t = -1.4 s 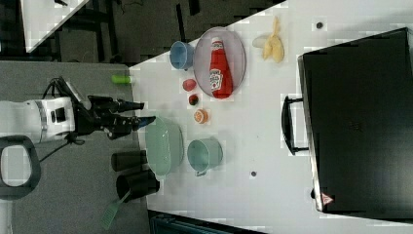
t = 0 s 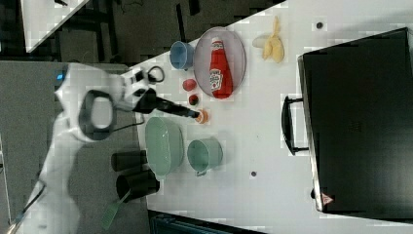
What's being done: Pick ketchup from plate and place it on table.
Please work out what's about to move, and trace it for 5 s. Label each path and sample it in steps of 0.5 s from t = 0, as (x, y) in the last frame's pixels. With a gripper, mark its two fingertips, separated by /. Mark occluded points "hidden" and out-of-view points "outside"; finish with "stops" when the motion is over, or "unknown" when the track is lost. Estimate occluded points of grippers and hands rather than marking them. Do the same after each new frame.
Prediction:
red ketchup bottle: (220, 70) (220, 70) (220, 70) (219, 69) (202, 69) (176, 69) (171, 77) (199, 96) (227, 115) (243, 125) (248, 127)
black robot gripper: (193, 113)/(199, 116) (212, 92)/(222, 95) (216, 82)/(228, 82) (216, 80)/(229, 80) (198, 83)/(214, 82) (170, 88)/(188, 86) (165, 98)/(184, 96) (192, 115)/(210, 114) (220, 132)/(237, 132) (222, 135)/(239, 140) (200, 127)/(218, 139)

